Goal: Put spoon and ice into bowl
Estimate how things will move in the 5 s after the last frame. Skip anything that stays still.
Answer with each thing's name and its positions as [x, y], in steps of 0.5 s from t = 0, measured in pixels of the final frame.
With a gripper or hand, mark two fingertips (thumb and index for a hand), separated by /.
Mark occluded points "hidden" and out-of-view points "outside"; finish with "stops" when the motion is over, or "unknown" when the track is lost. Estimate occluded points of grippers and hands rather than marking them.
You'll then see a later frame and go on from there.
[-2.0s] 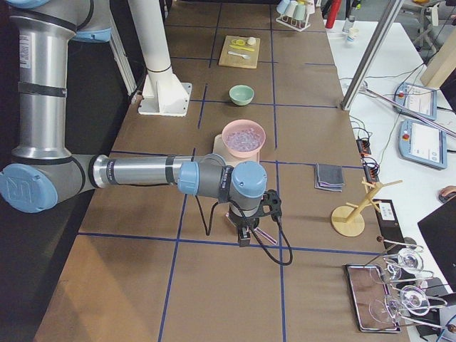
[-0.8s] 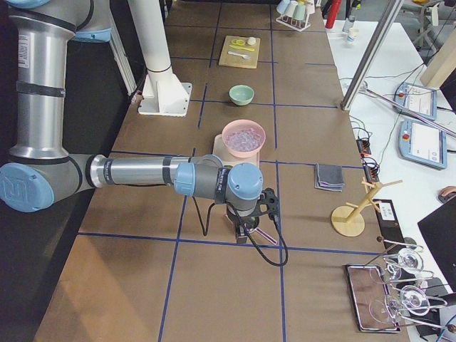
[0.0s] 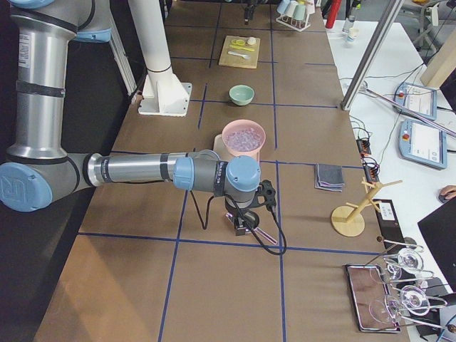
white plastic spoon: [239, 55] [239, 55] [239, 55] [239, 55] [239, 55] [239, 55] [239, 55] [239, 55] [239, 55] [236, 70] [236, 82]
robot's left gripper: [249, 27]/[244, 32] [244, 43]/[238, 50] [243, 49]/[237, 55] [243, 51]/[238, 57] [242, 52]/[238, 57] [242, 53]/[238, 57] [241, 54]/[239, 57] [240, 55]/[239, 56] [240, 58]/[240, 59] [238, 72]/[237, 73] [237, 84]/[237, 85]

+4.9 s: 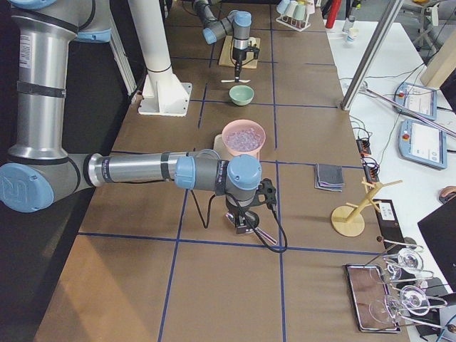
white plastic spoon: [236, 81] [238, 85] [239, 89] [236, 93] [236, 93] [236, 93] hidden hidden hidden hidden hidden
clear ice cube: [242, 144] [242, 144] [242, 144] [242, 144] hidden hidden hidden [242, 144] [242, 144] [243, 139] [245, 132]
robot's left gripper: [237, 81]/[236, 82] [240, 89]/[240, 90] [240, 89]/[239, 91] [240, 87]/[239, 92] [244, 77]/[243, 82] [245, 60]/[244, 65] [243, 51]/[243, 56] stops
robot's right gripper: [233, 202]/[238, 227] [233, 202]/[238, 227] [233, 202]/[238, 226] [233, 201]/[238, 226] [242, 178]/[244, 201] [253, 144]/[252, 163] [252, 124]/[251, 140] [247, 127]/[247, 140] [244, 131]/[244, 143] [242, 134]/[242, 145] [243, 138]/[242, 143]

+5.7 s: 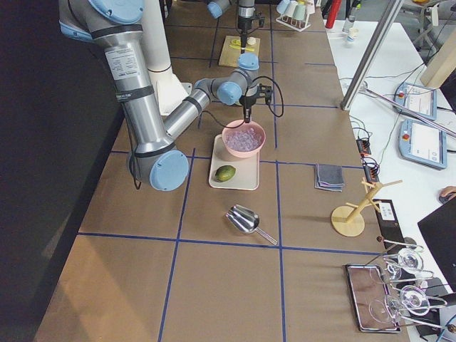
clear ice cube: [247, 122] [245, 113] [243, 105] [241, 96] hidden hidden hidden [242, 98] stops
robot's left gripper: [243, 50]/[242, 55] [243, 49]/[243, 55] [243, 49]/[242, 54] [242, 49]/[242, 54] [243, 44]/[242, 49] [247, 28]/[244, 34] [253, 8]/[249, 13] outside/[251, 1] outside outside outside
robot's right gripper: [247, 120]/[247, 125] [242, 96]/[241, 100] [244, 91]/[242, 95] [244, 86]/[242, 96] [247, 92]/[244, 106] [246, 125]/[243, 142] [243, 168]/[243, 188] [237, 205]/[239, 228] [232, 215]/[234, 240] [230, 217]/[233, 242] [229, 219]/[231, 244]

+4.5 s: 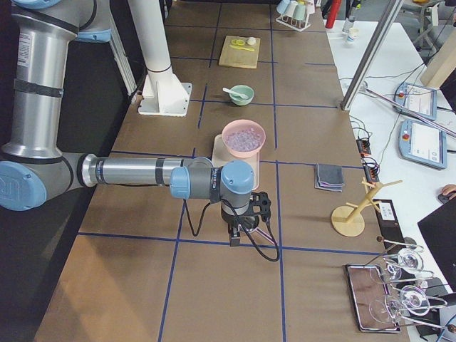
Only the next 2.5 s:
human hand: [450, 197]/[442, 193] [450, 197]/[442, 193] [450, 197]/[442, 194] [453, 194]/[448, 192] [455, 193]/[452, 190] outside

